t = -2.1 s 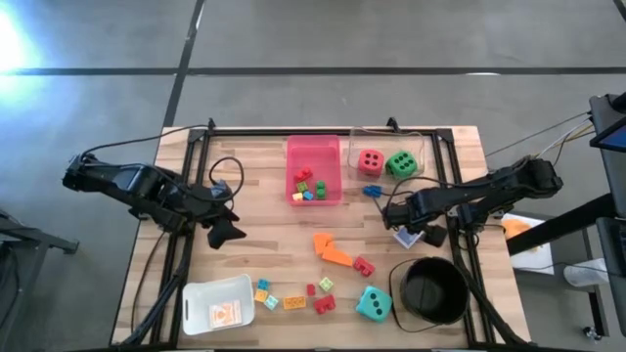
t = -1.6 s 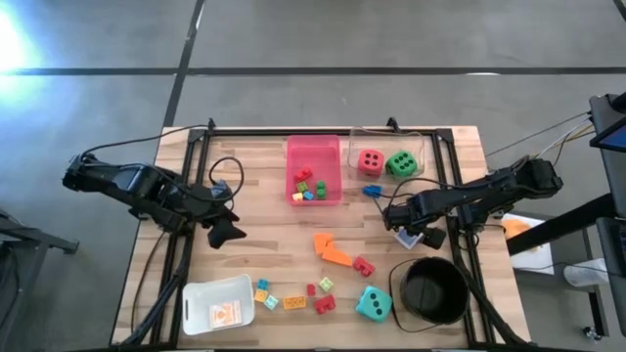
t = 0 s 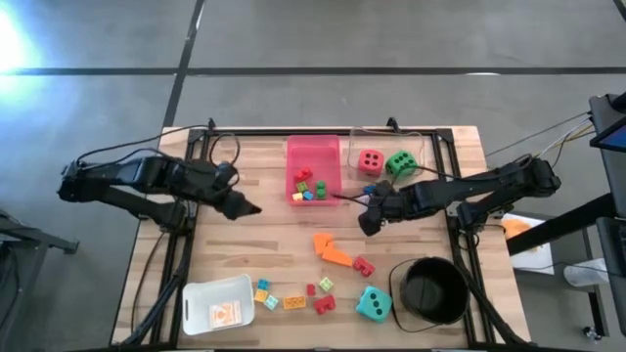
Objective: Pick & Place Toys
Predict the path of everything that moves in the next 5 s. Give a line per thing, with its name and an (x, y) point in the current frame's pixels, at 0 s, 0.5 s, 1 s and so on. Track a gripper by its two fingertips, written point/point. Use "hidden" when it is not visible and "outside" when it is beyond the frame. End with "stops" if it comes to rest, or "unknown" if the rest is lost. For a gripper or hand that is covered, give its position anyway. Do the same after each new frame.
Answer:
blue playing card deck: (377, 212) (345, 197) (316, 208) (312, 211) (309, 212) (306, 212) (287, 221) (243, 245) (208, 269) (214, 294) (225, 302)
robot's left gripper: (252, 204)/(262, 211) (280, 195)/(289, 197) (296, 203)/(305, 203) (299, 211)/(307, 211) (302, 212)/(304, 212) (303, 211)/(304, 211) (288, 209)/(289, 209) (232, 238)/(232, 241) (197, 267)/(198, 271) (208, 291)/(210, 293) (221, 303)/(223, 306)
robot's right gripper: (365, 218)/(379, 209) (340, 213)/(350, 196) (317, 226)/(322, 206) (310, 227)/(314, 206) (311, 226)/(315, 205) (311, 231)/(316, 205) (317, 228)/(322, 206) (321, 220)/(330, 199) (319, 214)/(331, 197) (331, 222)/(344, 205) (334, 233)/(347, 215)

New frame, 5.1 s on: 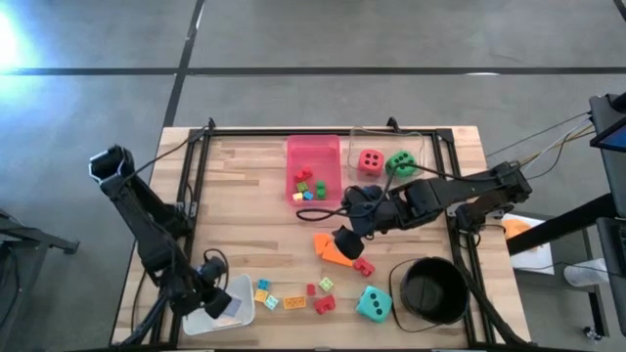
robot's left gripper: (222, 305)/(224, 307) (224, 310)/(226, 313) (223, 309)/(226, 311) (216, 309)/(224, 316) (213, 307)/(221, 313) (212, 305)/(221, 311) (211, 304)/(219, 310) (211, 309)/(217, 316) (226, 271)/(230, 279) (243, 246)/(244, 256) (246, 239)/(248, 248)
robot's right gripper: (334, 234)/(347, 216) (334, 234)/(347, 217) (335, 235)/(348, 218) (335, 236)/(349, 218) (335, 236)/(349, 218) (336, 236)/(349, 218) (336, 236)/(349, 218) (338, 243)/(351, 226) (336, 254)/(346, 234) (333, 265)/(342, 246) (341, 269)/(348, 250)

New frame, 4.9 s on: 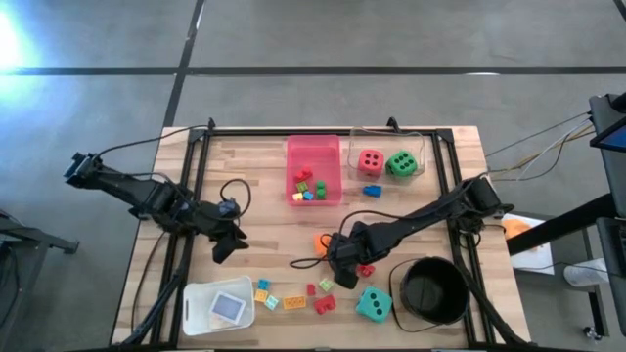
long orange block: (337, 256) (337, 256) hidden hidden hidden (327, 186) (314, 173) (306, 176) (304, 175) (307, 177) (309, 179)
robot's left gripper: (246, 239)/(248, 248) (247, 238)/(249, 247) (247, 238)/(248, 247) (246, 238)/(248, 247) (247, 237)/(250, 245) (252, 236)/(255, 242) (253, 232)/(258, 237) stops
robot's right gripper: (341, 268)/(348, 249) (338, 269)/(345, 250) (337, 267)/(342, 253) (340, 263)/(342, 256) (335, 243)/(340, 236) (327, 196)/(332, 190) (315, 179)/(319, 174) (309, 186)/(312, 180) stops

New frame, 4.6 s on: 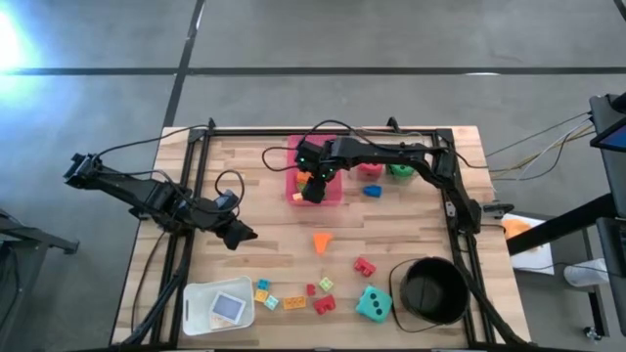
robot's left gripper: (253, 232)/(257, 237) (253, 232)/(257, 237) (253, 232)/(257, 237) (253, 232)/(257, 237) (253, 232)/(257, 237) (256, 219)/(261, 224) (260, 219)/(264, 225) (263, 220)/(266, 226) stops
robot's right gripper: (312, 184)/(316, 178) (313, 185)/(316, 178) (313, 189)/(319, 177) (311, 190)/(320, 172) (329, 189)/(341, 171) (362, 229)/(378, 211) (360, 267)/(373, 248) (358, 273)/(370, 254) (360, 276)/(372, 258) (363, 275)/(371, 261) (365, 272)/(369, 266)

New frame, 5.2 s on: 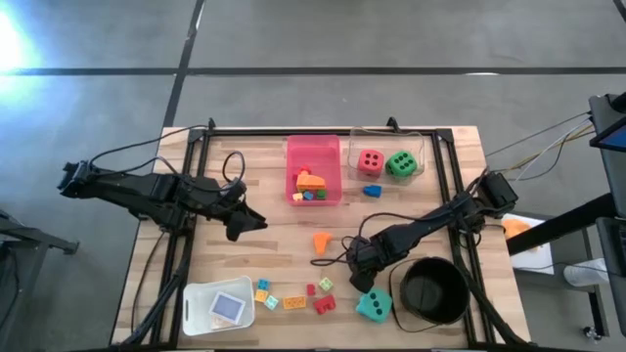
robot's right gripper: (364, 272)/(366, 267) (360, 272)/(361, 271) (349, 236)/(350, 235) (337, 191)/(337, 191) (325, 174)/(325, 174) (320, 167)/(320, 167) (323, 175)/(323, 174) (326, 185)/(326, 185) stops

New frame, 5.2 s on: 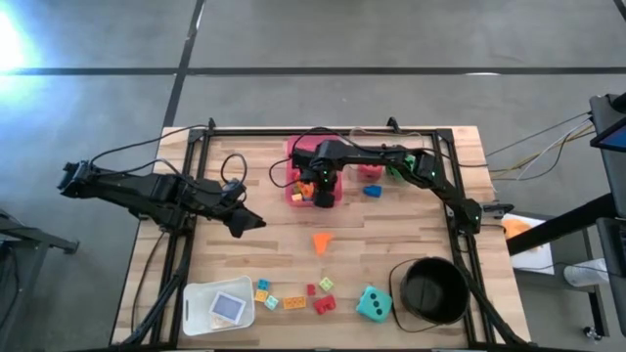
robot's right gripper: (325, 189)/(325, 189) (324, 193)/(325, 182) (323, 190)/(325, 175) (327, 192)/(330, 176) (326, 196)/(328, 186) (343, 234)/(343, 233) (344, 270)/(344, 269) (336, 275)/(339, 269) (324, 285)/(332, 270) (325, 294)/(334, 278) (322, 297)/(330, 281)

